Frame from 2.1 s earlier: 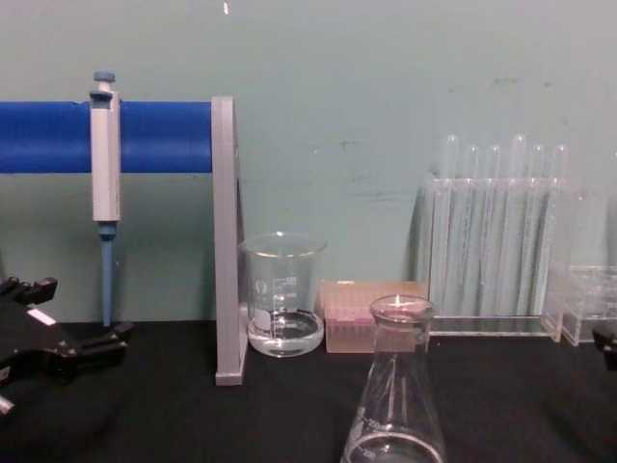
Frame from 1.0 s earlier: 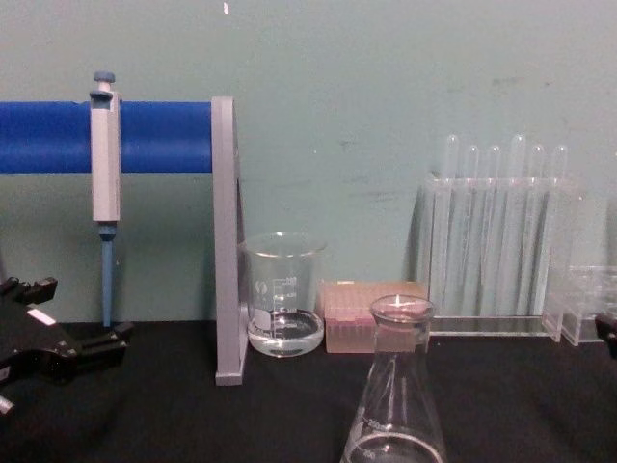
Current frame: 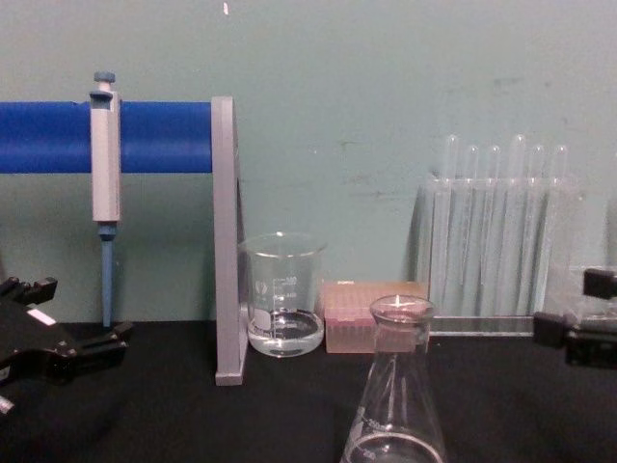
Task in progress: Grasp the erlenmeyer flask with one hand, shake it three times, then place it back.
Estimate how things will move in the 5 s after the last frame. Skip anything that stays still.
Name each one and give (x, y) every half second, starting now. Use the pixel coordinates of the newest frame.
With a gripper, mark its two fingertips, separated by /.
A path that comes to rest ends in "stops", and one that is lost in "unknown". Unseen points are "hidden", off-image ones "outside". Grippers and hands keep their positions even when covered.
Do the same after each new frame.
robot's right gripper: (538, 323)/(589, 279) (482, 340)/(524, 293) (439, 344)/(476, 301) (401, 347)/(435, 305) (379, 346)/(413, 307) (370, 349)/(404, 311) (364, 357)/(397, 317) (365, 358)/(399, 319) (365, 357)/(399, 317) (366, 354)/(396, 319) (374, 345)/(390, 326)

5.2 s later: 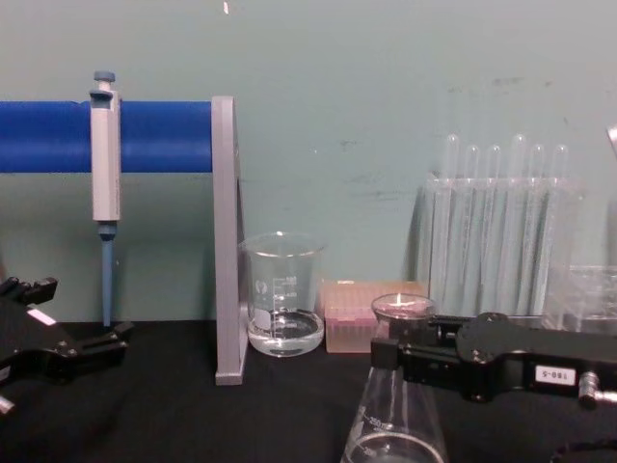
glass erlenmeyer flask: (397, 402) (398, 396) (416, 345) (445, 263) (452, 248) (453, 250) (454, 252) (342, 275) (374, 259) (456, 240) (563, 228)
robot's right gripper: (374, 344)/(389, 327) (374, 344)/(390, 326) (392, 290)/(411, 278) (433, 188)/(458, 182) (470, 160)/(501, 156) (486, 173)/(518, 169) (440, 180)/(471, 174) (319, 198)/(347, 186) (310, 196)/(338, 183) (446, 163)/(477, 155) (579, 160)/(615, 155)

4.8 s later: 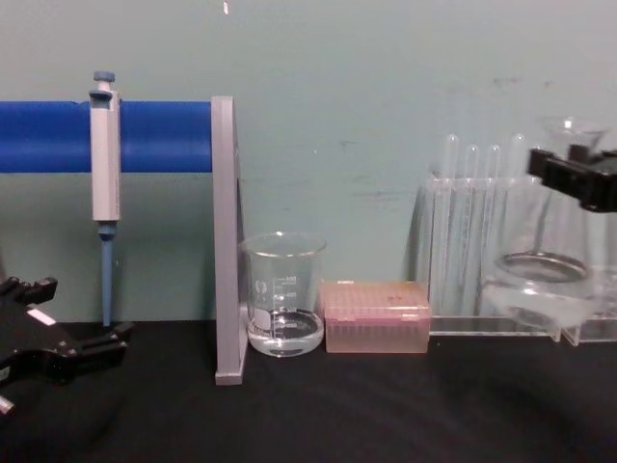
glass erlenmeyer flask: (551, 228) (580, 230) (449, 242) (369, 249) (430, 242) (523, 231) (592, 237) (539, 249) (437, 269) (396, 284) (400, 314)
robot's right gripper: (542, 158)/(576, 153) (567, 160)/(602, 155) (439, 167)/(470, 160) (340, 174)/(369, 165) (365, 166)/(394, 158) (511, 161)/(544, 155) (579, 168)/(614, 162) (525, 180)/(557, 172) (402, 198)/(430, 188) (375, 205)/(402, 195) (376, 242)/(401, 230)

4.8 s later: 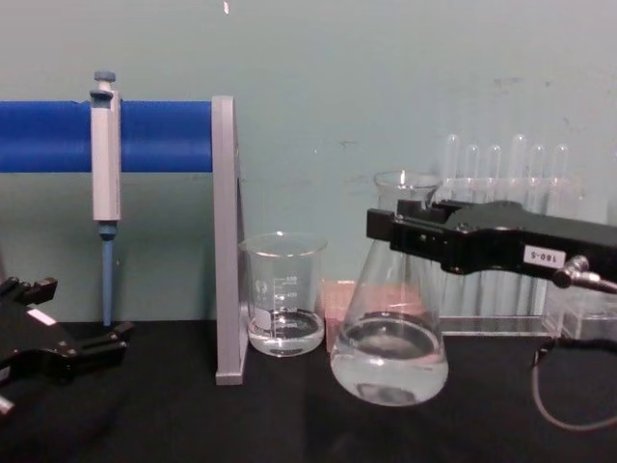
glass erlenmeyer flask: (394, 292) (409, 346) (415, 380) (409, 392) (402, 398) (400, 402) (400, 404) stops
robot's right gripper: (374, 218)/(400, 207) (385, 276)/(409, 262) (389, 313)/(412, 298) (382, 328)/(404, 311) (375, 334)/(397, 317) (372, 342)/(394, 325) (371, 347)/(392, 329) (371, 348)/(393, 330) (364, 355)/(398, 327) (358, 361)/(406, 321) (361, 362)/(409, 323)

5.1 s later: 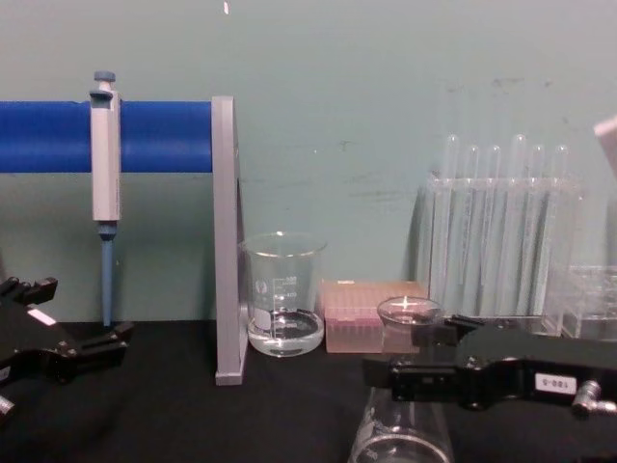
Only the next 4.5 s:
robot's right gripper: (366, 364)/(414, 325) (420, 396)/(461, 352) (482, 378)/(527, 339) (488, 275)/(548, 247) (527, 236)/(603, 216) (532, 325)/(609, 309) (530, 349)/(605, 335) stops

